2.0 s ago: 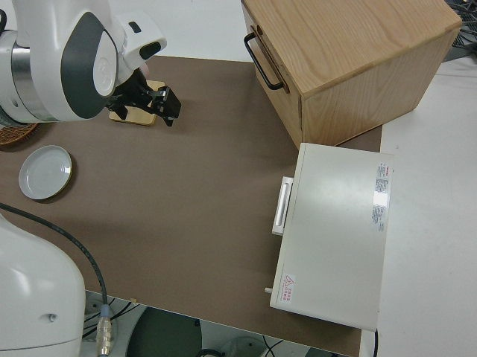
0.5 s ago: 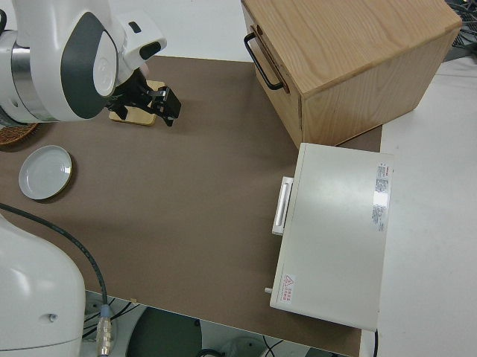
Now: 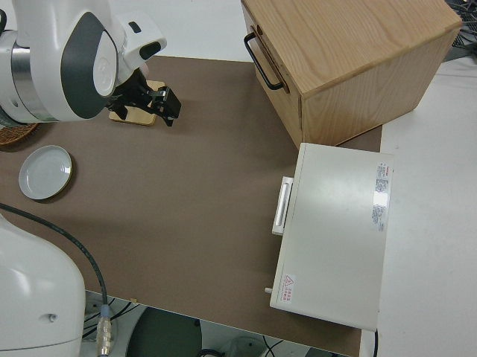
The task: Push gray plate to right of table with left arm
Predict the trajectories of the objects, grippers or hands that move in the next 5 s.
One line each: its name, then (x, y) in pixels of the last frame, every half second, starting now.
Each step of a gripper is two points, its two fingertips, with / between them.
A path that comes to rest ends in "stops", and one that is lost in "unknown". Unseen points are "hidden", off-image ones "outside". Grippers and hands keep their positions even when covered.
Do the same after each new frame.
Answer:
left gripper: outside outside outside outside outside outside (20, 176)/(4, 173) (23, 178)/(10, 175) (25, 180)/(17, 177) (27, 181)/(21, 178) (28, 180)/(22, 176)

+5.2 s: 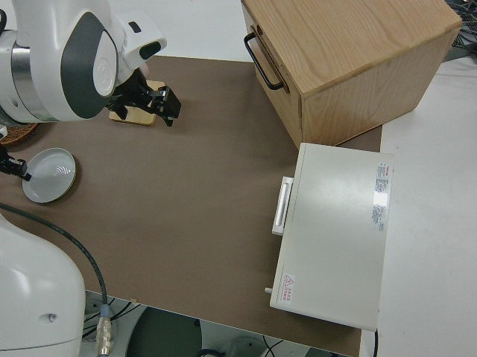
gray plate: (49, 176) (60, 179) (70, 182) (81, 186) (93, 189) (105, 192) (117, 194) (128, 196) (133, 196) (142, 198) (153, 200)
left gripper: (28, 179)/(22, 176) (38, 182)/(33, 179) (48, 185)/(43, 182) (59, 188)/(54, 185) (71, 192)/(66, 189) (83, 196)/(77, 193) (94, 198)/(88, 195) (104, 199)/(99, 196) (109, 200)/(104, 197) (118, 202)/(113, 199) (127, 205)/(122, 203)

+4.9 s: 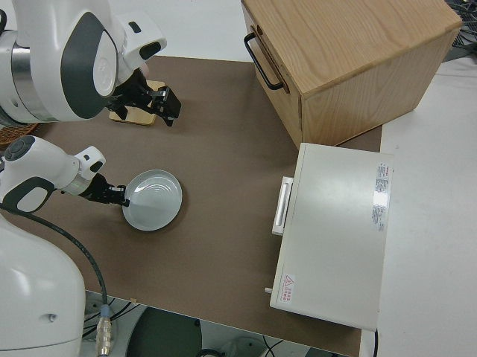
left gripper: (127, 205)/(121, 202) (132, 207)/(126, 204) (140, 202)/(121, 204) (129, 195)/(104, 197) (106, 186)/(80, 186) outside outside outside outside outside outside

